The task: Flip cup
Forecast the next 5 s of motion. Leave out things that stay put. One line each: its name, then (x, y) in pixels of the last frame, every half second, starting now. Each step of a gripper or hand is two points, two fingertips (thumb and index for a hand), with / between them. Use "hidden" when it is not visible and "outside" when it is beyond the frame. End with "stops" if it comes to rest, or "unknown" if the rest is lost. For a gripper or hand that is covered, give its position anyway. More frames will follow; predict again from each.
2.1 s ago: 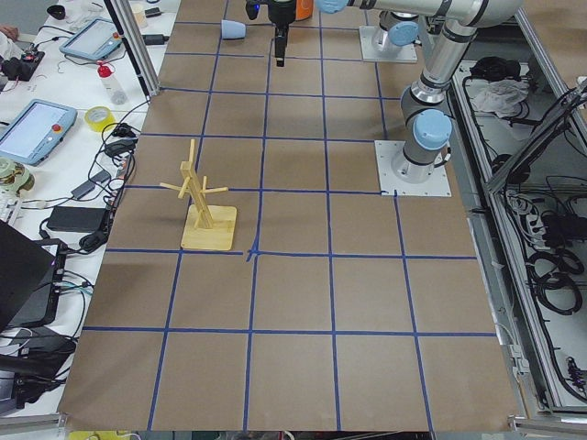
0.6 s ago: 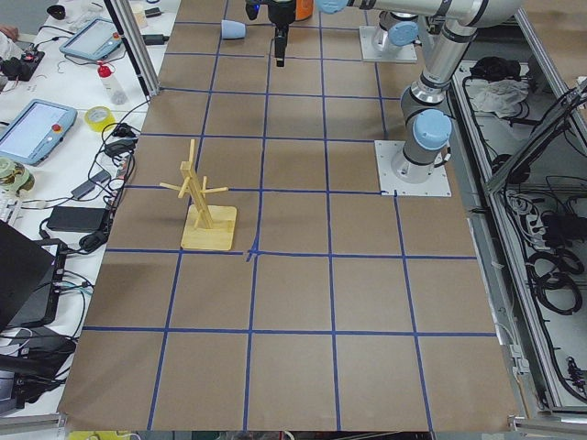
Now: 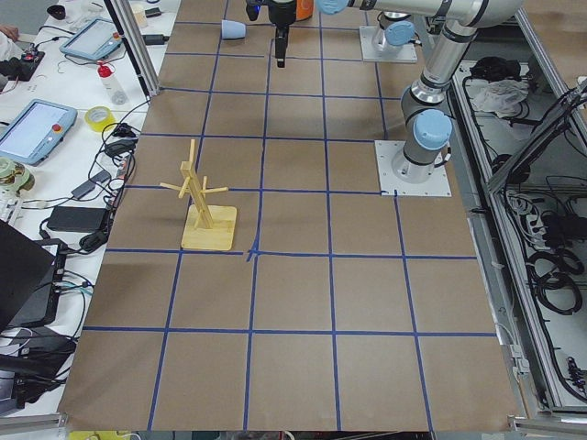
light blue cup: (233, 29) (233, 29) (233, 29) (231, 29) (229, 27) (228, 38) (229, 60) (234, 82) (241, 89) (249, 97) (246, 97)
robot's right gripper: outside (229, 16)/(232, 5) (226, 34)/(228, 24) (229, 39)/(230, 29) (226, 37)/(227, 27) (225, 48)/(220, 39) (236, 74)/(221, 66) (246, 93)/(227, 89) (258, 101)/(240, 99) (260, 101)/(240, 98) (261, 82)/(240, 78)

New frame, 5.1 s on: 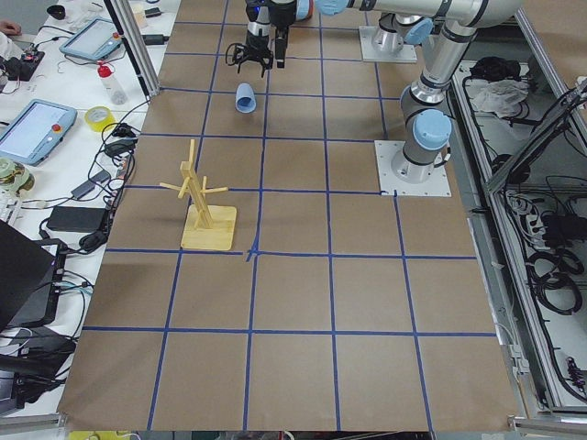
light blue cup: (246, 97) (246, 97) (246, 97) (246, 97) hidden hidden hidden hidden hidden (224, 77) (222, 92)
human hand: (15, 34)/(21, 30) (19, 35)/(32, 32) stops
robot's left gripper: (281, 69)/(283, 51) (269, 59)/(271, 37) (246, 86)/(246, 64) (240, 100)/(238, 77) (241, 108)/(238, 85) (243, 105)/(237, 83) (243, 105)/(236, 85) (240, 98)/(237, 90) (235, 91)/(235, 90) (219, 70)/(219, 69) (213, 94)/(213, 93)
robot's right gripper: (261, 74)/(240, 69) (259, 26)/(237, 18) outside outside outside outside outside stops

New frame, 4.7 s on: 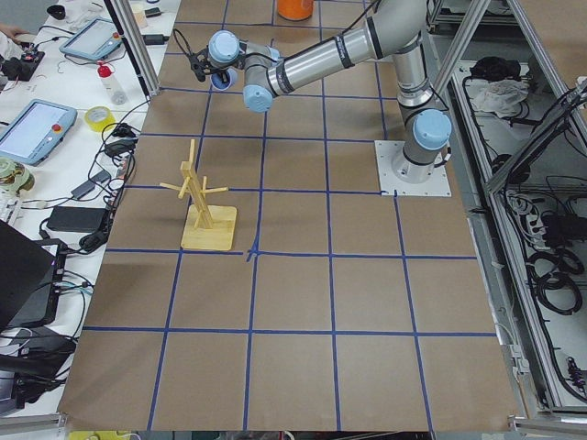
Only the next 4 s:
light blue cup: (224, 77) (222, 101) (220, 125) (217, 149) (220, 149) stops
robot's left gripper: (217, 71)/(216, 70) (214, 109)/(214, 108) (216, 134)/(216, 133) (213, 137)/(213, 136) (215, 134)/(217, 122) (231, 112)/(233, 94) (267, 70)/(267, 53) (286, 55)/(286, 38) (285, 58)/(284, 41)

